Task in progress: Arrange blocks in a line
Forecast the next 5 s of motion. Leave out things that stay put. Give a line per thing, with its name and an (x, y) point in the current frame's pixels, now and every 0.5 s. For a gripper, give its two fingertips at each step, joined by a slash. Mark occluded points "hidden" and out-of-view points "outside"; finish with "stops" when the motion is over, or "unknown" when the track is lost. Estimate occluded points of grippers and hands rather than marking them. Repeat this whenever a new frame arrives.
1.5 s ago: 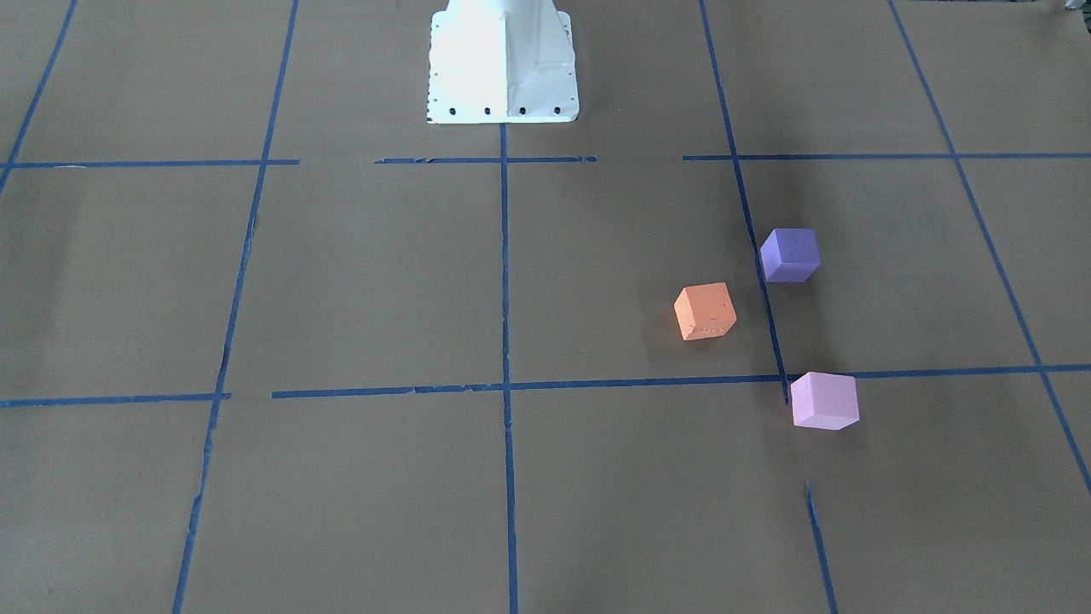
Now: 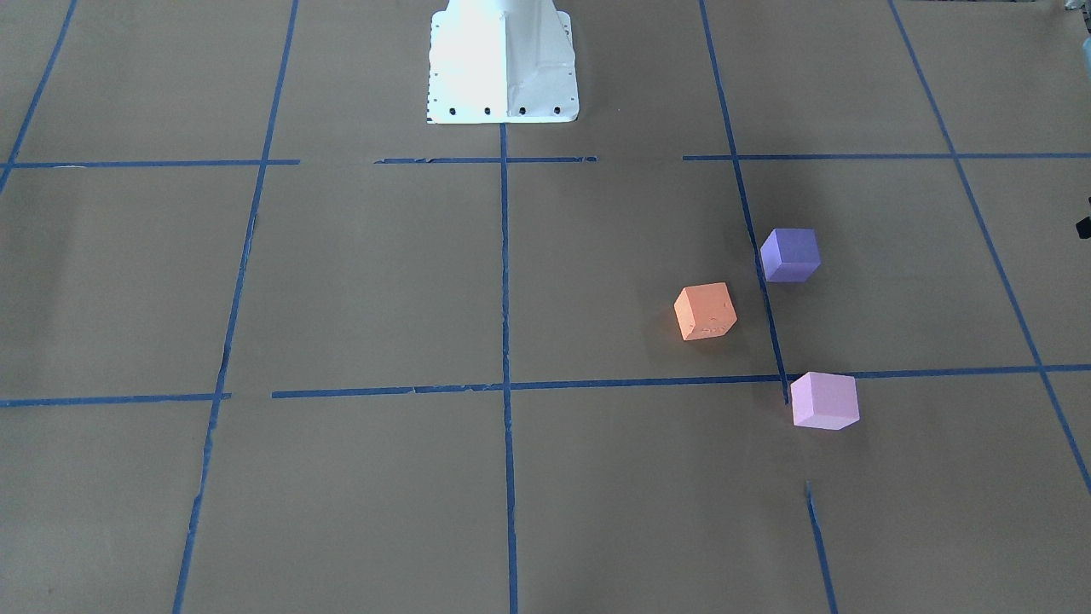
orange block: (704, 312) (704, 312) (704, 312) (704, 312) (704, 312) (704, 312) (704, 312) (704, 312) (704, 312) (726, 314) (791, 318)
robot's left gripper: outside/(1080, 234) (1005, 285)/(939, 279) (827, 284)/(766, 278) (741, 288)/(684, 280) (745, 303)/(689, 304) (746, 312)/(691, 317) (738, 311)/(683, 316) (730, 307)/(676, 312) (722, 308)/(675, 312) (730, 309)/(694, 311) (814, 314)/(773, 314)

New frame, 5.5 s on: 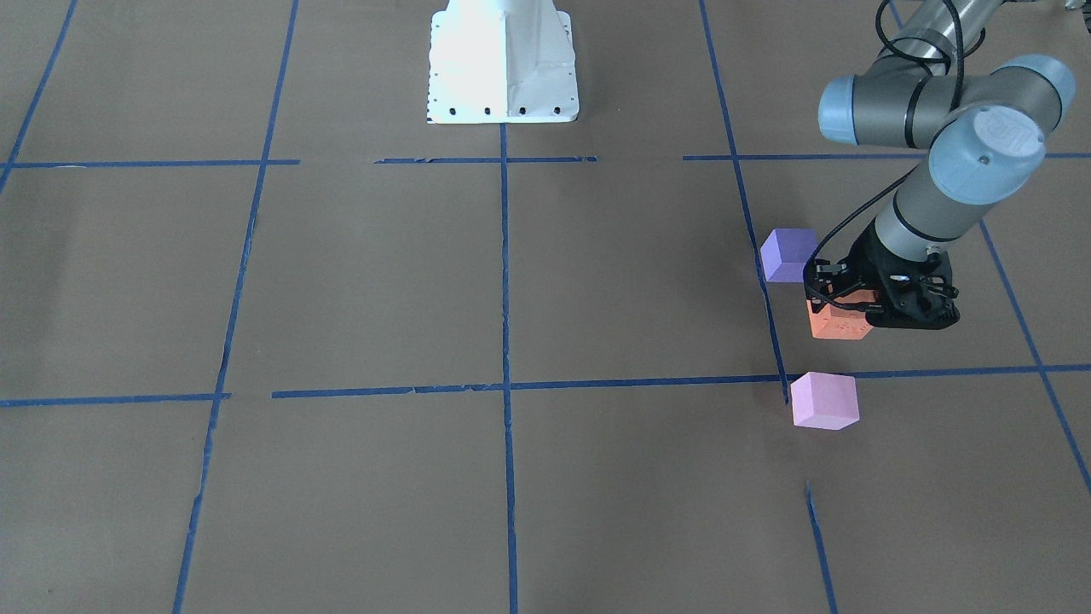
orange block: (839, 312) (833, 319) (825, 323) (818, 323) (810, 324) (804, 324) stops
robot's left gripper: (855, 310)/(814, 308) (852, 317)/(813, 315) (842, 325)/(805, 322) (831, 325)/(794, 322) (821, 325)/(786, 322) (816, 324)/(780, 321) (829, 322)/(774, 317) (833, 319)/(777, 312) (886, 307)/(826, 300) (1040, 299)/(971, 288) outside/(1080, 265)

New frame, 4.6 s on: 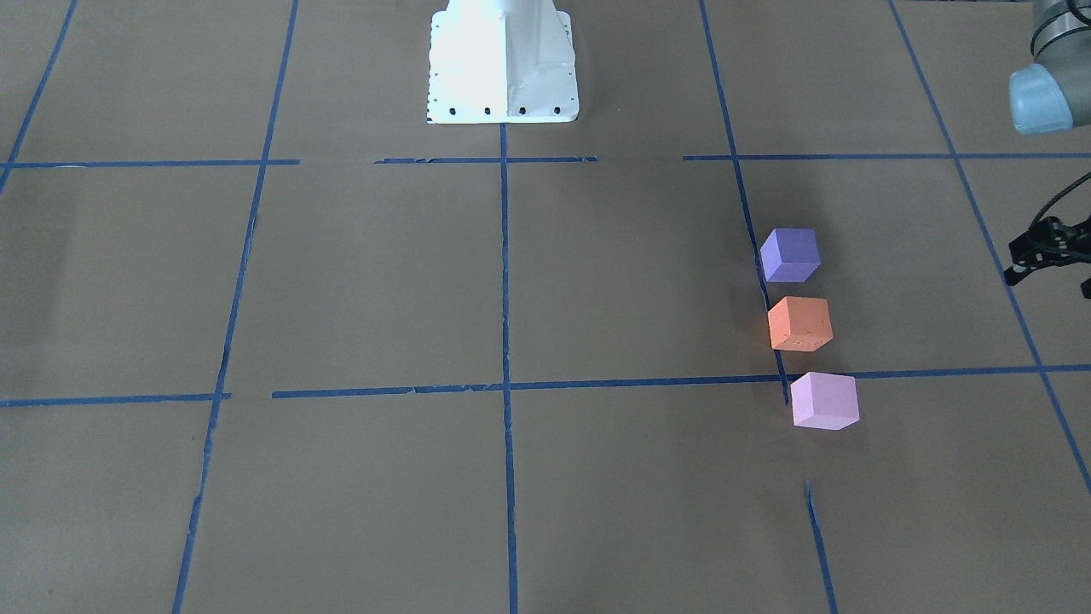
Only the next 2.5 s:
robot's left gripper: (1074, 294)/(1003, 282) outside outside outside outside outside

